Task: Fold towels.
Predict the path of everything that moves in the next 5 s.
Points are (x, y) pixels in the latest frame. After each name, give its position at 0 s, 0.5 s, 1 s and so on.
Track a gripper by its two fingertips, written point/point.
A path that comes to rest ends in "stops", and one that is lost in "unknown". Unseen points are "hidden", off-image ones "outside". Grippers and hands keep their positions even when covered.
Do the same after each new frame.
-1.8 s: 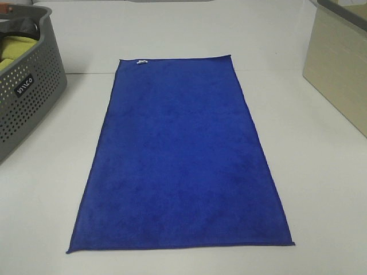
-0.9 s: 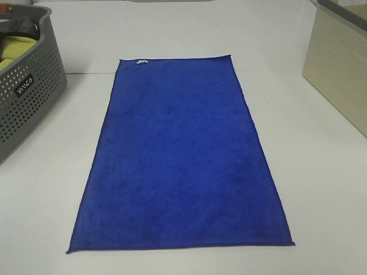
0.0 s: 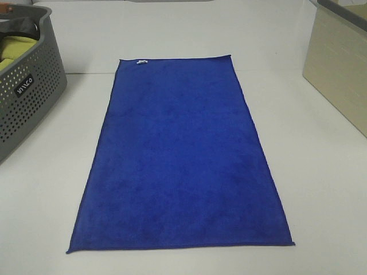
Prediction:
left gripper: outside outside outside outside outside outside (45, 177)/(10, 194) (66, 183)/(35, 199) (92, 192)/(67, 209) (114, 202)/(93, 216) (111, 215)/(103, 223)
right gripper: outside outside outside outside outside outside (352, 160)/(366, 174) (315, 171)/(348, 184) (286, 191)/(324, 204) (261, 200)/(293, 212) (262, 206)/(273, 212)

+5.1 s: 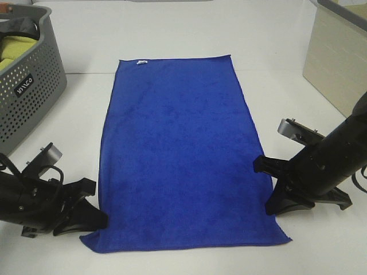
blue towel: (183, 159) (184, 182) (183, 154) (182, 127) (182, 108) (182, 102) (182, 107) stops
left gripper: (107, 219)/(103, 225) (81, 262)/(79, 269) (98, 184)/(96, 189) (117, 109)/(114, 113) (131, 59)/(129, 63) (131, 63)/(127, 67) (136, 63)/(111, 72) (125, 90)/(102, 105) (122, 103)/(97, 117) (118, 117)/(92, 130) (126, 120)/(104, 131)
right gripper: (267, 209)/(271, 211) (294, 260)/(298, 263) (274, 187)/(278, 190) (255, 118)/(258, 120) (245, 73)/(248, 75) (243, 73)/(247, 76) (236, 79)/(262, 87) (244, 86)/(272, 96) (245, 101)/(273, 111) (247, 115)/(275, 126) (243, 116)/(266, 126)

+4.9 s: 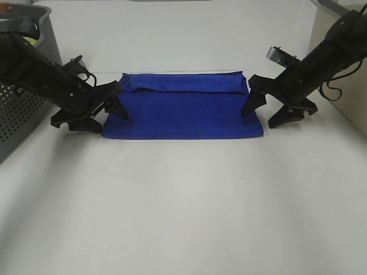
blue towel: (182, 107) (182, 112) (180, 125) (178, 126) (177, 116) (175, 113) (174, 115) (172, 115) (166, 115) (160, 115) (164, 112)
left gripper: (127, 116)/(102, 129) (123, 129)/(111, 136) (113, 151)/(109, 155) (106, 136)/(102, 140) (110, 104)/(106, 108) (113, 97)/(110, 99) (117, 100)/(99, 107) (117, 100)/(90, 110) (110, 104)/(92, 112) (102, 109)/(94, 113) (127, 102)/(119, 108)
right gripper: (242, 114)/(270, 125) (244, 121)/(258, 127) (249, 136)/(253, 138) (253, 129)/(257, 131) (249, 106)/(253, 108) (241, 97)/(245, 98) (231, 96)/(247, 103) (223, 92)/(251, 105) (223, 93)/(251, 106) stops

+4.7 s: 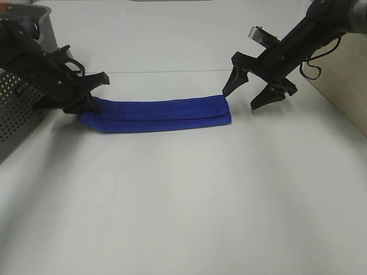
blue towel: (158, 115) (168, 111) (177, 107) (185, 104) (187, 104) (187, 104) (189, 106) stops
left gripper: (99, 110)/(95, 113) (141, 98)/(130, 106) (184, 87)/(165, 98) (211, 69)/(187, 84) (179, 27)/(158, 46) (155, 15)/(133, 33) (153, 18)/(131, 35) (153, 20)/(129, 37) outside outside outside
right gripper: (224, 94)/(252, 107) (224, 95)/(252, 109) (224, 96)/(252, 110) (216, 91)/(244, 107) (178, 63)/(204, 84) (157, 75)/(184, 93) (184, 84)/(210, 100) (208, 74)/(236, 88) (228, 40)/(263, 54) (274, 40)/(310, 53) (351, 146)/(366, 160)

